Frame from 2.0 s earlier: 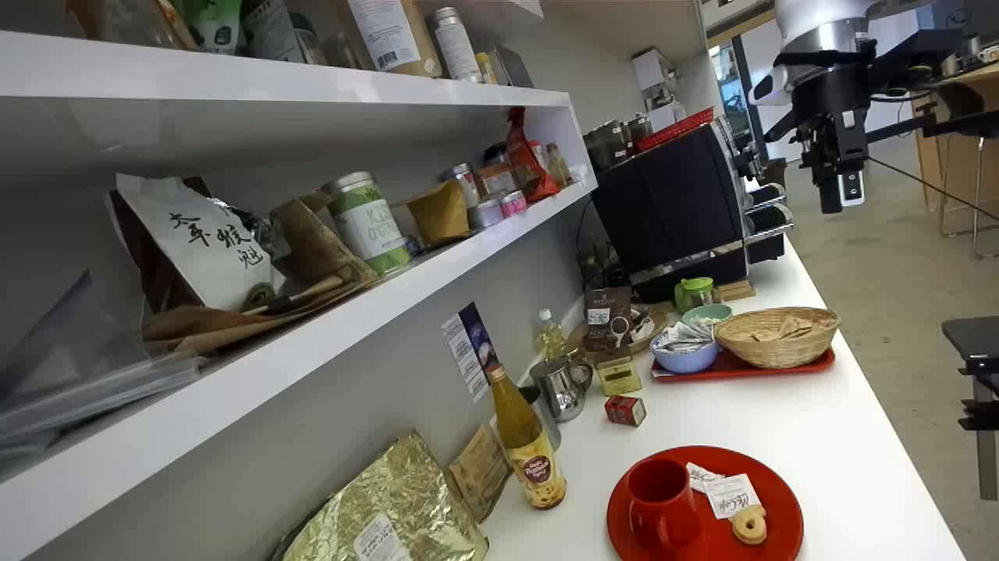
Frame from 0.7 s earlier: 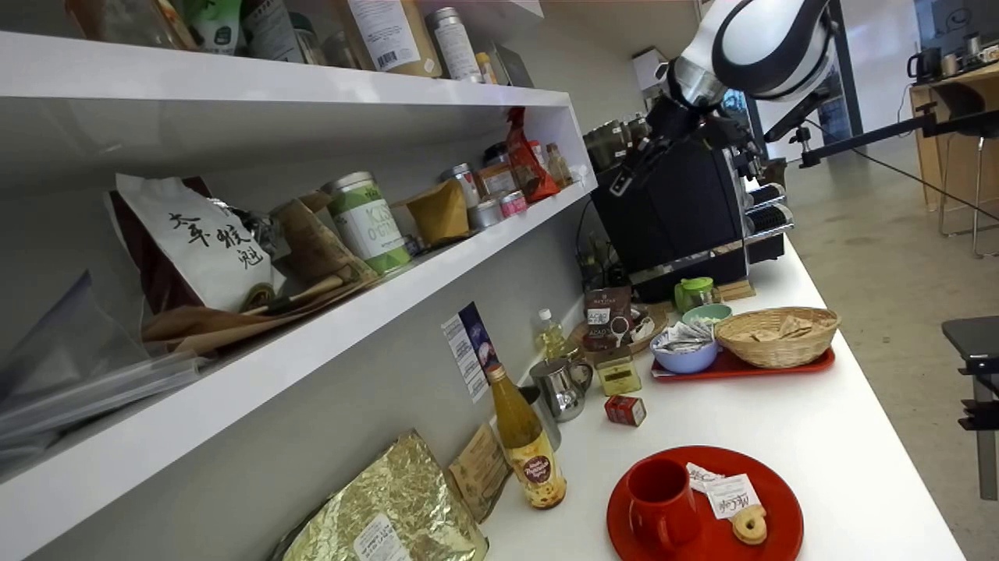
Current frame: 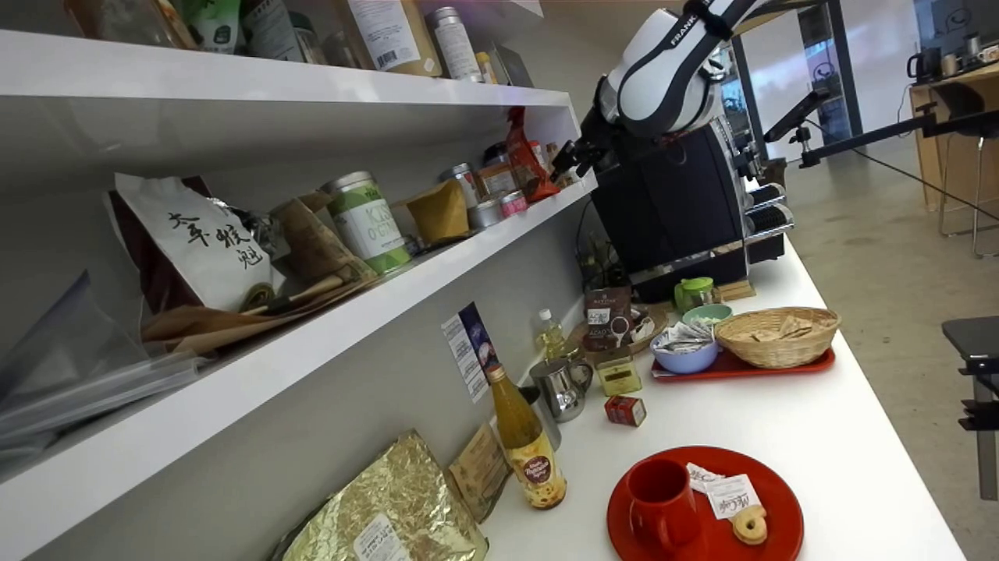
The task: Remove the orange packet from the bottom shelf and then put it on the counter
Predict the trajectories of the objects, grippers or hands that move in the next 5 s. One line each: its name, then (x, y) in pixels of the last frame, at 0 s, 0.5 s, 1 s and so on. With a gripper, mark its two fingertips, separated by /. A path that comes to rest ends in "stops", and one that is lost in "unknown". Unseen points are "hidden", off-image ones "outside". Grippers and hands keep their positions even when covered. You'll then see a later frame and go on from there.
orange Tim Hortons coffee packet: (529, 162) (529, 162) (529, 162) (528, 162) (524, 163) (529, 160) (564, 166) (663, 240) (784, 337) (997, 506) hidden
gripper: (578, 176)/(554, 184) (552, 126)/(526, 129) (548, 142)/(521, 147) (537, 163)/(512, 169) (529, 169)/(520, 172) (533, 166)/(532, 166) (568, 164)/(567, 164) (632, 222)/(632, 222) (808, 336)/(809, 336) outside outside

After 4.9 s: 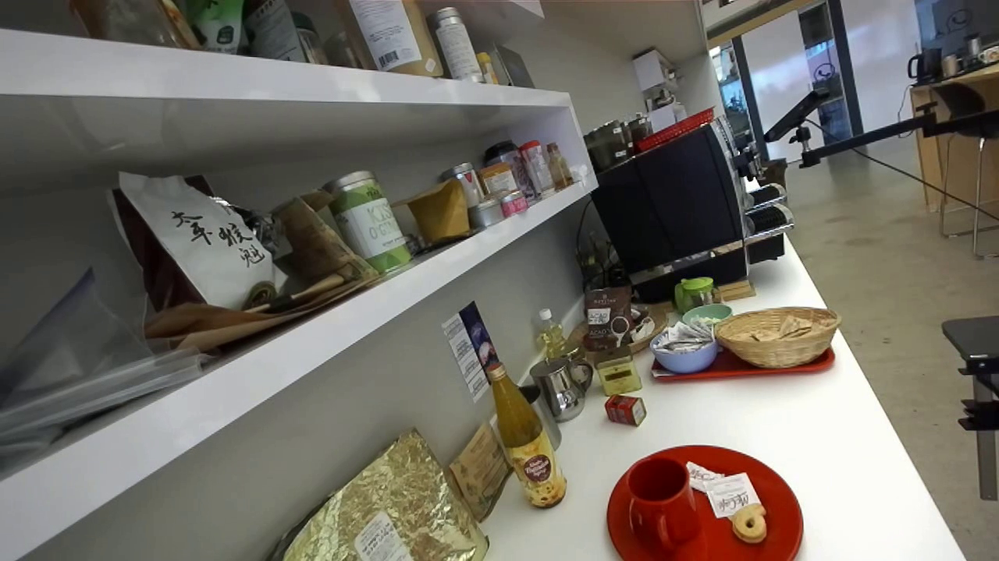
orange Tim Hortons coffee packet: hidden hidden (944, 559) (850, 559) (788, 559) (720, 559) (696, 559) (707, 559) (719, 559) (728, 559) (742, 559)

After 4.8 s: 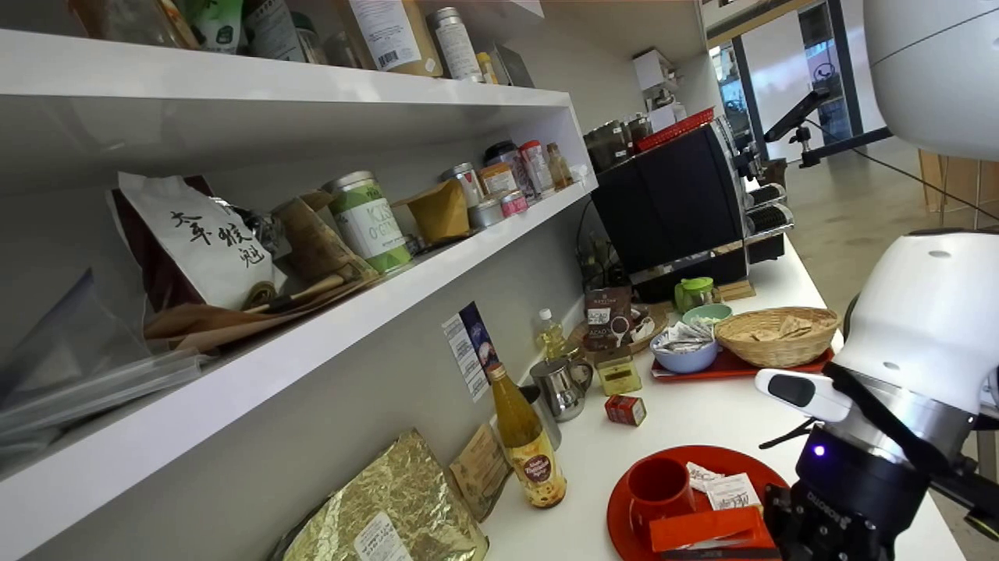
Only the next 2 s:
orange Tim Hortons coffee packet: (734, 559) (754, 559) (775, 559) (792, 559) (792, 559)
gripper: outside outside outside (831, 501)/outside (886, 513)/outside

